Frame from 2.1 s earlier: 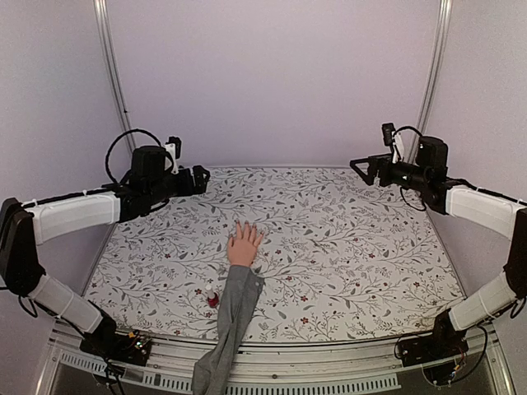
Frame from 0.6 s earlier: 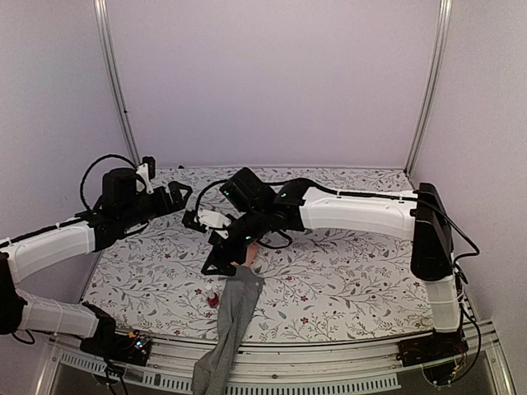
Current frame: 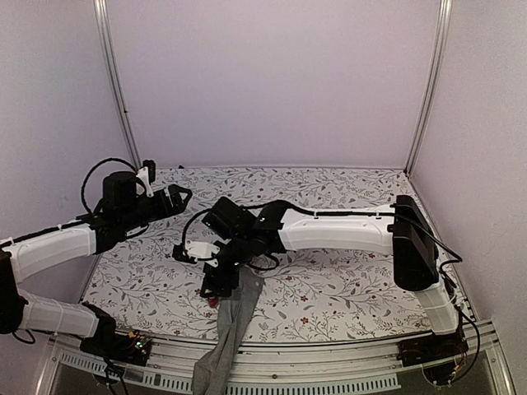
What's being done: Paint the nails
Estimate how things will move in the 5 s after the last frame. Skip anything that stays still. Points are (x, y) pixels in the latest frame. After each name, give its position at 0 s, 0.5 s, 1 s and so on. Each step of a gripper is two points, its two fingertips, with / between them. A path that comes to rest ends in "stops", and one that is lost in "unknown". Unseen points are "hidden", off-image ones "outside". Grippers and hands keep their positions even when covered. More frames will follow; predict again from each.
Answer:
red nail polish bottle with white cap: (212, 298) (212, 298) (212, 295) (223, 270) (251, 222) (269, 213) (268, 213) (268, 213) (268, 212) (270, 213) (265, 203)
robot's left gripper: (168, 201)/(191, 193) (168, 204)/(191, 195) (168, 206)/(192, 198) (158, 203)/(183, 193) (190, 192)/(213, 197) (247, 219)/(259, 242) (262, 219)/(271, 233) (266, 216)/(272, 225) (269, 217)/(273, 223) (274, 225)/(277, 231) (267, 206)/(271, 212)
robot's right gripper: (203, 295)/(206, 272) (207, 295)/(209, 281) (208, 291)/(208, 287) (220, 261)/(221, 258) (262, 211)/(264, 209) (270, 204)/(272, 202) (269, 205)/(270, 204) (268, 206)/(270, 204) (268, 205)/(270, 203) (272, 214)/(273, 211) (266, 194)/(271, 180)

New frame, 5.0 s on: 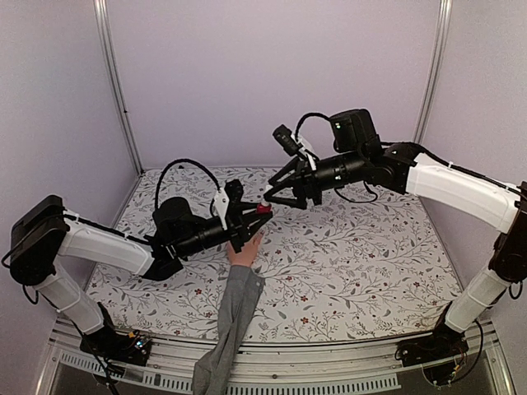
red nail polish bottle with white cap: (265, 203) (261, 186) (265, 179) (264, 174) (266, 174) (265, 181) (265, 190) (261, 181) (268, 173) (278, 172) (279, 173)
robot's left gripper: (268, 208)/(271, 214) (265, 193)/(270, 197) (265, 185)/(271, 189) (265, 182)/(271, 185) (269, 183)/(274, 188) (271, 192)/(273, 197) (273, 204)/(273, 211) (262, 187)/(265, 193) (269, 180)/(275, 185) (277, 179)/(283, 184) (281, 181)/(286, 186)
robot's right gripper: (266, 197)/(271, 184) (263, 165)/(274, 159) (258, 169)/(267, 166) (260, 169)/(263, 168) (262, 170)/(265, 168) (261, 179)/(262, 176) (262, 192)/(261, 188) (265, 185)/(271, 172) (267, 171)/(276, 164) (269, 164)/(272, 163) (269, 166)/(271, 164)

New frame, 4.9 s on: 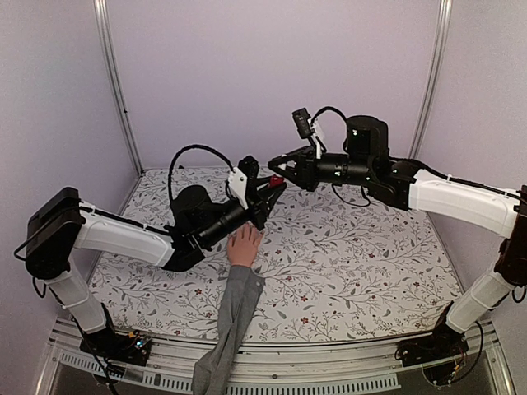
red nail polish bottle with white cap: (279, 171) (277, 183) (276, 195) (264, 186) (275, 179) (277, 181) (278, 183) (278, 191) (280, 205) (271, 191) (273, 187)
robot's left gripper: (280, 181)/(286, 186) (282, 194)/(284, 200) (285, 206)/(284, 213) (270, 195)/(272, 202) (276, 185)/(281, 191) (276, 186)/(283, 191) (279, 187)/(285, 193) (282, 199)/(284, 205) (287, 216)/(286, 223) (276, 199)/(277, 206) (276, 192)/(280, 198)
robot's right gripper: (269, 166)/(271, 164) (267, 180)/(268, 177) (267, 194)/(265, 187) (263, 188)/(266, 175) (265, 172)/(274, 165) (269, 169)/(273, 167) (270, 170)/(272, 169) (267, 181)/(268, 178) (268, 200)/(267, 196) (272, 190)/(280, 167) (274, 173)/(291, 156)

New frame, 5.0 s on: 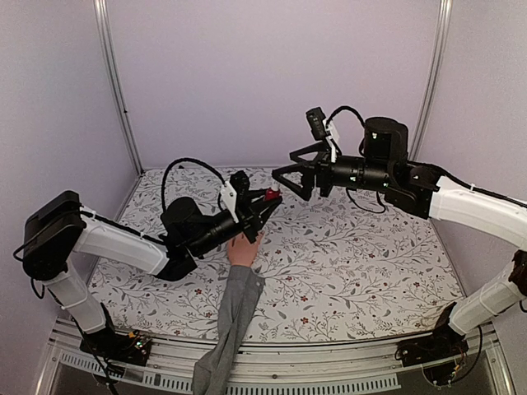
red nail polish bottle with white cap: (273, 188) (270, 178) (273, 173) (275, 173) (275, 172) (274, 173) (274, 175) (277, 180) (279, 182) (280, 184) (279, 187)
robot's left gripper: (276, 192)/(280, 198) (269, 180)/(275, 184) (274, 179)/(280, 184) (275, 180)/(282, 185) (277, 180)/(283, 184) (277, 183)/(282, 188) (278, 185)/(281, 191) (283, 191)/(287, 197) (282, 187)/(286, 193) (284, 192)/(287, 198) (288, 199)/(288, 205)
robot's right gripper: (274, 173)/(291, 156) (273, 172)/(286, 166) (271, 171)/(281, 167) (274, 169)/(276, 168) (273, 169)/(276, 167) (272, 172)/(274, 170) (271, 174)/(273, 171) (269, 169)/(275, 163) (268, 168)/(270, 166) (267, 173)/(268, 171) (266, 180)/(267, 177)

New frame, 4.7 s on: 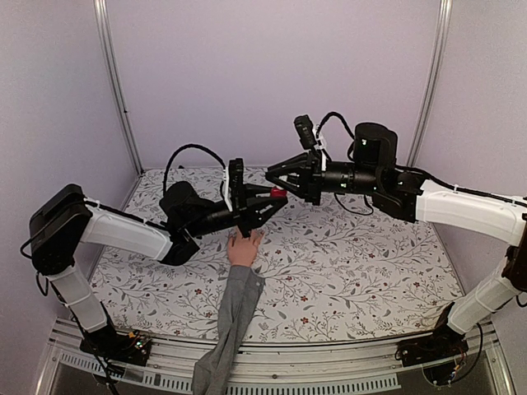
red nail polish bottle with white cap: (280, 187) (278, 187) (277, 187) (277, 181) (280, 172) (280, 169) (281, 172) (281, 181) (280, 184) (277, 180) (275, 175)
robot's left gripper: (285, 195)/(287, 201) (290, 204)/(289, 212) (291, 218)/(288, 225) (280, 184)/(283, 190) (280, 180)/(285, 185) (281, 178)/(286, 182) (283, 179)/(288, 184) (285, 183)/(287, 188) (289, 205)/(286, 212) (283, 210)/(281, 217) (270, 180)/(273, 186)
robot's right gripper: (266, 176)/(267, 173) (267, 187)/(267, 183) (270, 202)/(268, 196) (272, 172)/(280, 161) (273, 165)/(281, 162) (275, 164)/(278, 163) (275, 166)/(278, 164) (274, 169)/(276, 166) (276, 192)/(275, 187) (276, 205)/(271, 187) (273, 172)/(282, 160)

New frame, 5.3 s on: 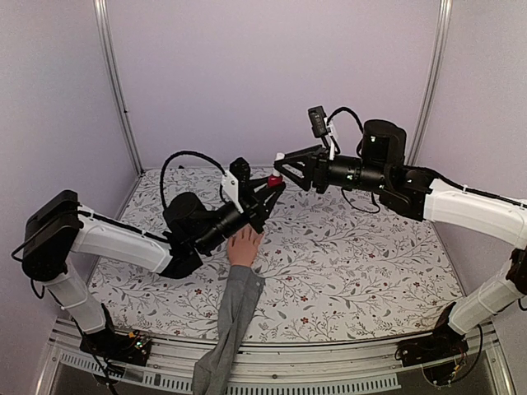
red nail polish bottle with white cap: (277, 172) (277, 169) (279, 169) (280, 170) (280, 171) (278, 172) (276, 173) (273, 177) (270, 181) (268, 177) (278, 167)
robot's left gripper: (278, 179)/(284, 184) (278, 177)/(284, 181) (279, 176)/(287, 181) (281, 178)/(291, 185) (280, 178)/(290, 185) (279, 178)/(287, 183) (280, 180)/(285, 184) (280, 188)/(283, 193) (281, 207)/(279, 214) (273, 185)/(276, 191) (282, 176)/(287, 180)
robot's right gripper: (276, 164)/(284, 158) (276, 166)/(278, 165) (277, 165)/(279, 164) (279, 167)/(281, 166) (277, 166)/(279, 165) (275, 169)/(277, 167) (273, 170)/(276, 168) (268, 177)/(270, 174) (267, 197)/(267, 192) (269, 184)/(275, 167) (268, 174)/(278, 166)

